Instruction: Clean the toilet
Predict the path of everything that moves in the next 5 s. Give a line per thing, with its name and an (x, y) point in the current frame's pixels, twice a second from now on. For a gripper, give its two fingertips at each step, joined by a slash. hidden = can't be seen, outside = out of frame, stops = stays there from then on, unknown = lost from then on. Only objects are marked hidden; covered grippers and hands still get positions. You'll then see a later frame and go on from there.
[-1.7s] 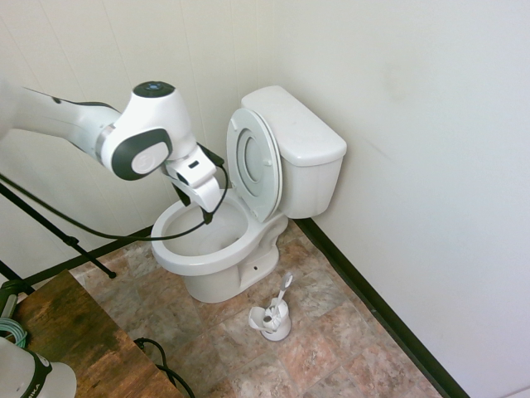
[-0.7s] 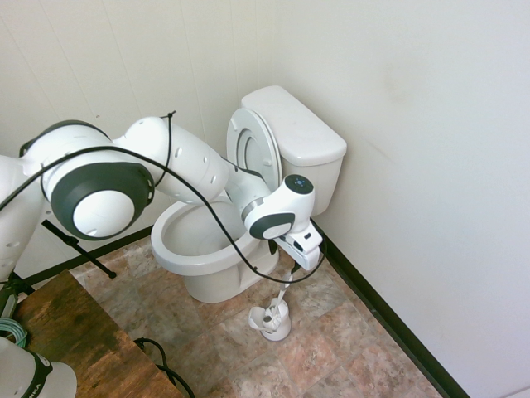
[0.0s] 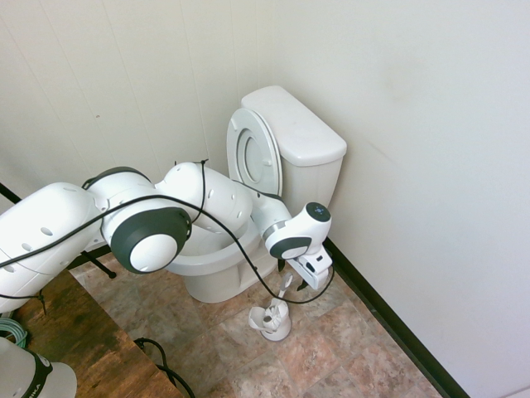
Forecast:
white toilet brush: (277, 303) (277, 303) (277, 303) (277, 303) (274, 304) (268, 303) (258, 295) (234, 254) (205, 200) (194, 175) (200, 175)
robot gripper: (280, 271)/(298, 290) (281, 273)/(297, 290) (283, 278)/(293, 288) (284, 281)/(289, 286) (277, 280)/(282, 285) (265, 277)/(270, 282) (250, 263)/(256, 269) (216, 215)/(223, 221) (181, 159)/(188, 165) (169, 135)/(177, 141) (178, 136)/(185, 142)

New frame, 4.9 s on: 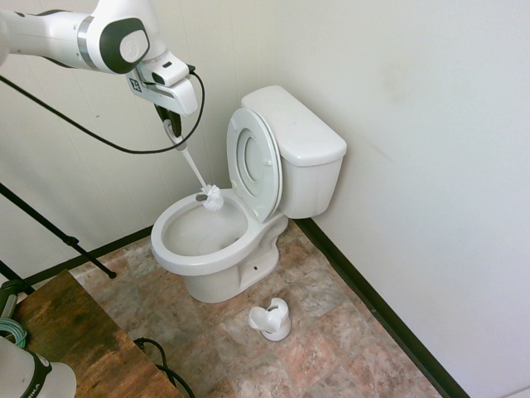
white toilet brush: (195, 171) (211, 186) (222, 197) (218, 201) (208, 211) (214, 216) (230, 216) (227, 206) (218, 195) (205, 170) (230, 174)
robot gripper: (171, 131)/(178, 137) (196, 151)/(202, 156) (210, 166)/(214, 170) (206, 171)/(211, 174) (194, 179)/(199, 183) (200, 184)/(206, 188) (219, 184)/(225, 188) (214, 173)/(220, 176) (203, 161)/(209, 164) (186, 128)/(193, 133) (209, 126)/(216, 132)

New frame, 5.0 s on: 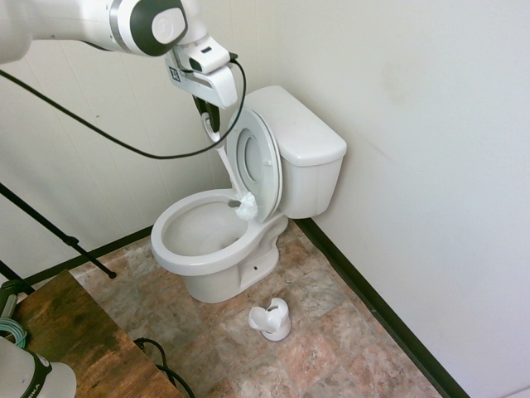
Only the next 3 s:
white toilet brush: (230, 174) (255, 224) (269, 261) (269, 282) (267, 296) (267, 298) (272, 299)
robot gripper: (209, 126)/(216, 132) (243, 183)/(249, 188) (264, 225)/(270, 231) (267, 249)/(272, 254) (270, 263)/(275, 269) (275, 266)/(279, 271) (282, 270)/(286, 275)

